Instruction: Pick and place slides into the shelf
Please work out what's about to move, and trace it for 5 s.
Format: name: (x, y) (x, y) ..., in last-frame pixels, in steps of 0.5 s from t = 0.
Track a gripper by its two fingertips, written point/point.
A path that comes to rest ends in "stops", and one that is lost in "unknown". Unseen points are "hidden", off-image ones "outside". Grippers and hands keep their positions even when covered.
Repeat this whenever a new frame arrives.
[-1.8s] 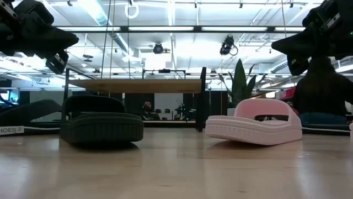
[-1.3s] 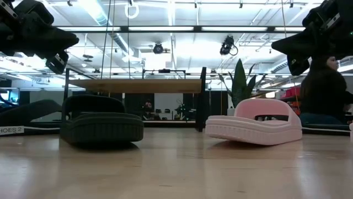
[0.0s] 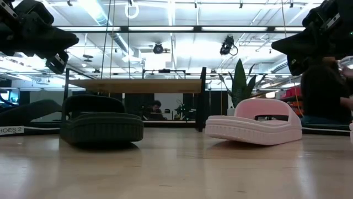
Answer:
robot's left gripper: (78, 41)/(76, 38) (78, 41)/(76, 39) (78, 41)/(76, 38) (78, 40)/(77, 37) outside outside outside outside outside stops
robot's right gripper: (272, 46)/(272, 46) (272, 46)/(272, 46) (272, 46)/(272, 46) (272, 46)/(272, 47) (272, 38)/(271, 39) (272, 28)/(272, 29) outside (166, 11)/(159, 16) (102, 93)/(101, 87) (108, 99)/(108, 93) (103, 109)/(104, 103)

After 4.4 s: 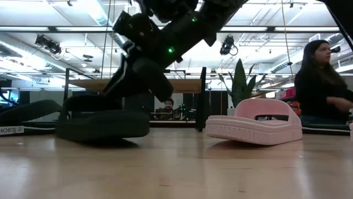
black slide sandal: (101, 119) (101, 120) (104, 115) (157, 48) (185, 36) (182, 65) (188, 69) (185, 70) stops
robot's right gripper: (106, 96)/(106, 90) (107, 110)/(107, 104) (103, 105)/(104, 105) (159, 40)/(160, 40) (192, 42)/(192, 42) (192, 67)/(193, 66) (196, 72)/(199, 71) (193, 72)/(199, 69) (191, 56)/(197, 51) (179, 33)/(184, 35) (180, 56)/(180, 57)

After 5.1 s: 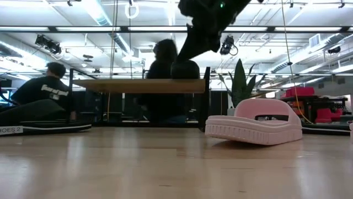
robot's right gripper: (178, 61)/(178, 61) (179, 67)/(179, 67) (172, 54)/(172, 54) (180, 23)/(179, 24) (176, 36)/(175, 36) (173, 44)/(173, 44) (181, 55)/(181, 55) stops

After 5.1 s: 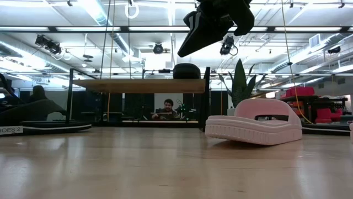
black slide sandal: hidden hidden (58, 47) (167, 15) (162, 10) (149, 47) (151, 60) (156, 66) (160, 71) stops
robot's left gripper: outside outside (80, 28)/(80, 28) outside outside (148, 38)/(148, 38) (162, 60)/(162, 60) (166, 65)/(166, 66) (168, 64)/(170, 68) (174, 35)/(179, 41) outside
robot's right gripper: (181, 54)/(180, 54) (180, 54)/(180, 54) (214, 34)/(214, 34) (241, 24)/(241, 24) (246, 28)/(246, 28) (247, 28)/(247, 28) (247, 27)/(247, 27) (247, 27)/(247, 27) (247, 28)/(248, 28) (249, 29)/(249, 29) (303, 70)/(303, 70)

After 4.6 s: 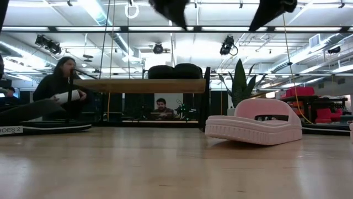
pink slide sandal: (255, 123) (255, 123) (255, 123) (255, 123) (255, 123) (255, 123) (256, 123) (280, 122) (275, 121) (240, 58) (189, 10)
robot's left gripper: (183, 24)/(188, 27) (194, 1)/outside (199, 4)/outside (200, 7)/(202, 1) (211, 24)/(214, 22) (223, 11)/(227, 7) (220, 1)/outside (219, 1)/outside (219, 1)/outside outside outside
robot's right gripper: (252, 31)/(252, 31) (312, 77)/(312, 77) (301, 77)/(299, 77) outside outside (263, 47)/(260, 50) (257, 99)/(255, 97) (268, 105)/(267, 101) (261, 109)/(260, 106) (262, 77)/(262, 76) (205, 2)/(205, 2)

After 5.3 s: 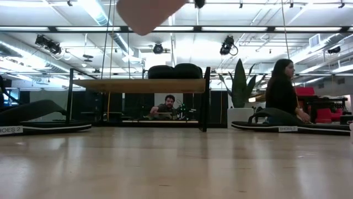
black slide sandal: (188, 71) (188, 71) (188, 71) (188, 71) (188, 71) (188, 71) (188, 71) (188, 71) (188, 71) (194, 71) (202, 70)
black slide sandal: (161, 72) (161, 72) (161, 72) (161, 72) (161, 72) (161, 72) (161, 72) (161, 72) (161, 72) (167, 72) (175, 71)
pink slide sandal: (149, 9) (130, 46) (128, 61) (126, 73) (126, 73) (126, 73) (126, 73) (126, 73) (126, 73) (135, 72) (146, 71)
wooden shelf with black metal frame: (138, 96) (138, 96) (138, 96) (138, 96) (138, 96) (138, 96) (138, 96) (138, 96) (139, 96) (145, 96) (152, 96)
robot's left gripper: outside outside outside outside outside (113, 22)/(113, 22) (115, 57)/(115, 57) (109, 73)/(109, 73) (119, 82)/(119, 82) (128, 85)/(128, 85) (135, 82)/(135, 82)
robot's right gripper: (158, 0)/(158, 1) (139, 39)/(139, 39) (148, 64)/(150, 64) (145, 58)/(150, 58) (169, 16)/(172, 17) outside outside (244, 2)/(244, 2) stops

